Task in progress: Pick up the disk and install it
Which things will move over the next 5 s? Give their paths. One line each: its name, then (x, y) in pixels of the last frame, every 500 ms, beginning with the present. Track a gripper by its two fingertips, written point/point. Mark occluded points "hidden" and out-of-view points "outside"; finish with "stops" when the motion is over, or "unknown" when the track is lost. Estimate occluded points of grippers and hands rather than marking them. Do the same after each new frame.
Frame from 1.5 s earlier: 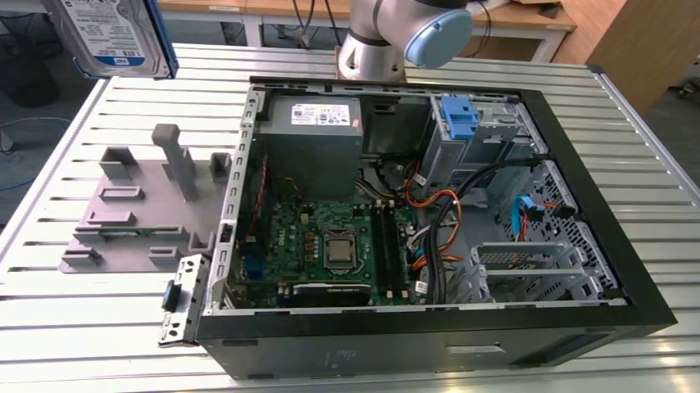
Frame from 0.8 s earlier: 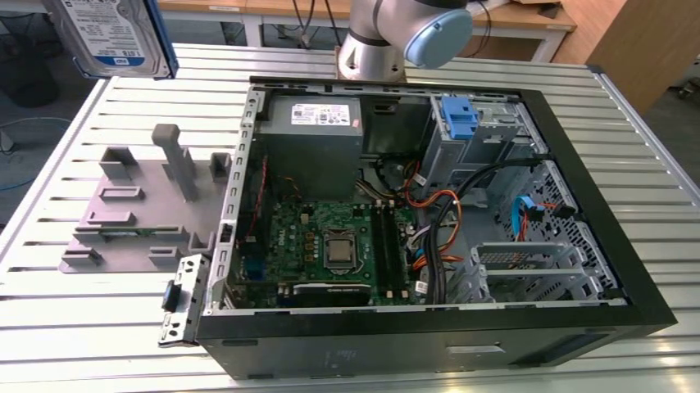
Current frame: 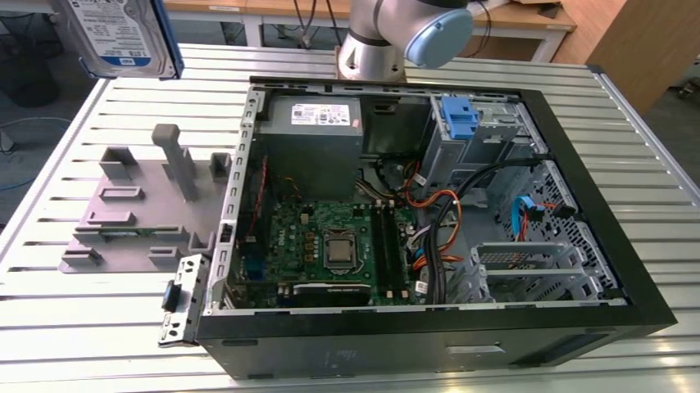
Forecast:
hard disk in blue caddy: (116, 22) (123, 22) (130, 22) (137, 22) (138, 22) (140, 22) (142, 22) (143, 22) (146, 22) stops

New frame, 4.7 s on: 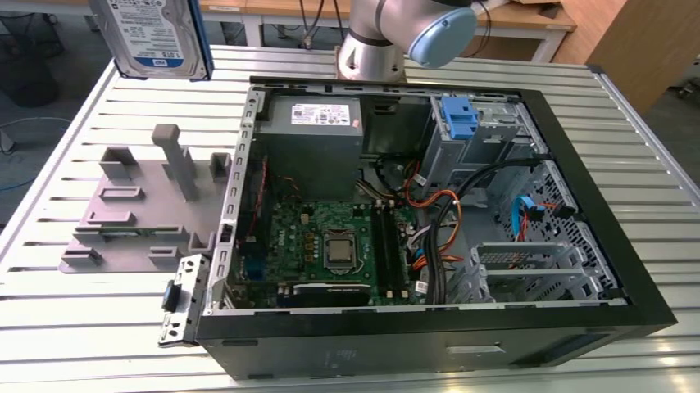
hard disk in blue caddy: (149, 22) (153, 22) (156, 22) (160, 22) (166, 22) (172, 22) (177, 23) (183, 23) (188, 23) stops

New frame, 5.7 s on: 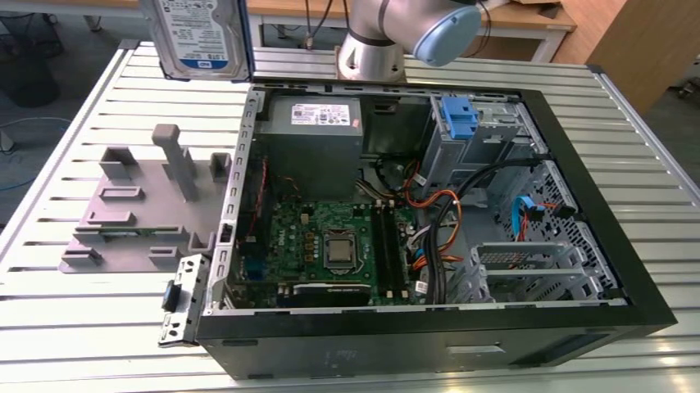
hard disk in blue caddy: (196, 23) (197, 23) (199, 23) (200, 23) (202, 23) (204, 23) (206, 23) (209, 23) (212, 24) (214, 24) (220, 24)

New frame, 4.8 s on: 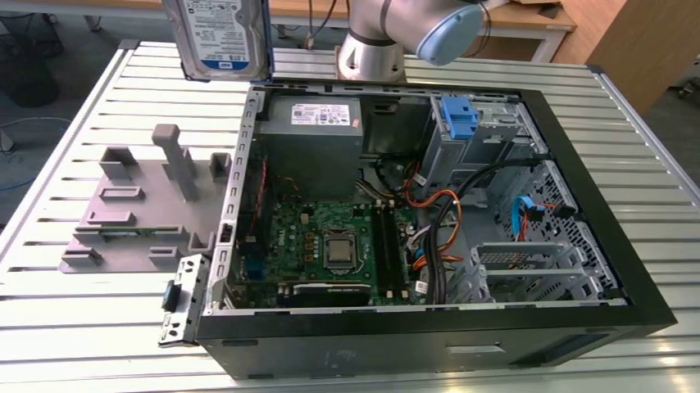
hard disk in blue caddy: (217, 24) (225, 24) (236, 25) (248, 25) (259, 25) (269, 25) (281, 26) (292, 26) (302, 27) (311, 27) (321, 27)

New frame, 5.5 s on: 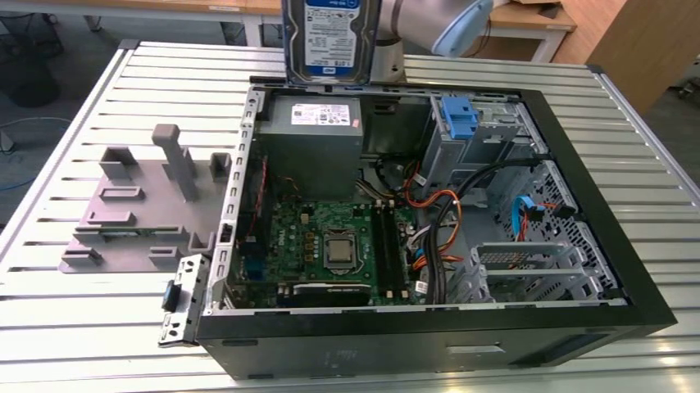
hard disk in blue caddy: (331, 27) (346, 28) (362, 28) (374, 29) (382, 30) (382, 31) (382, 32) (383, 32) (383, 34) stops

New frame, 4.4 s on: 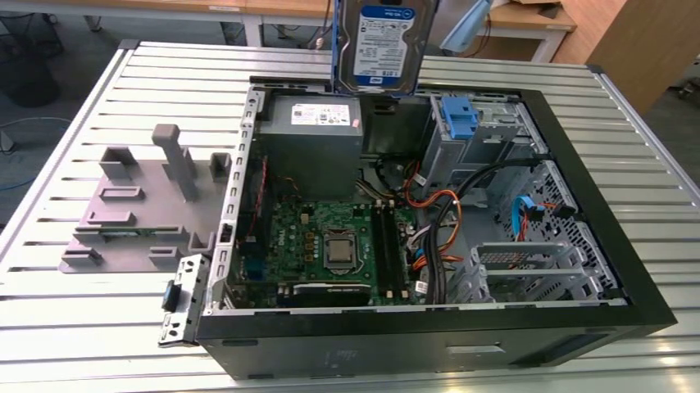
hard disk in blue caddy: (384, 36) (385, 39) (385, 41) (386, 44) (386, 46) (387, 49) (388, 51) (388, 53) (389, 56) stops
robot gripper: (390, 2)/(389, 0) (391, 4)/(390, 1) (392, 7)/(391, 3) (393, 9)/(391, 6) (394, 12)/(392, 9) (395, 15)/(392, 11) (395, 18)/(393, 15) (396, 21)/(394, 17) (396, 24)/(394, 20) (397, 27)/(395, 23) (398, 29)/(396, 26)

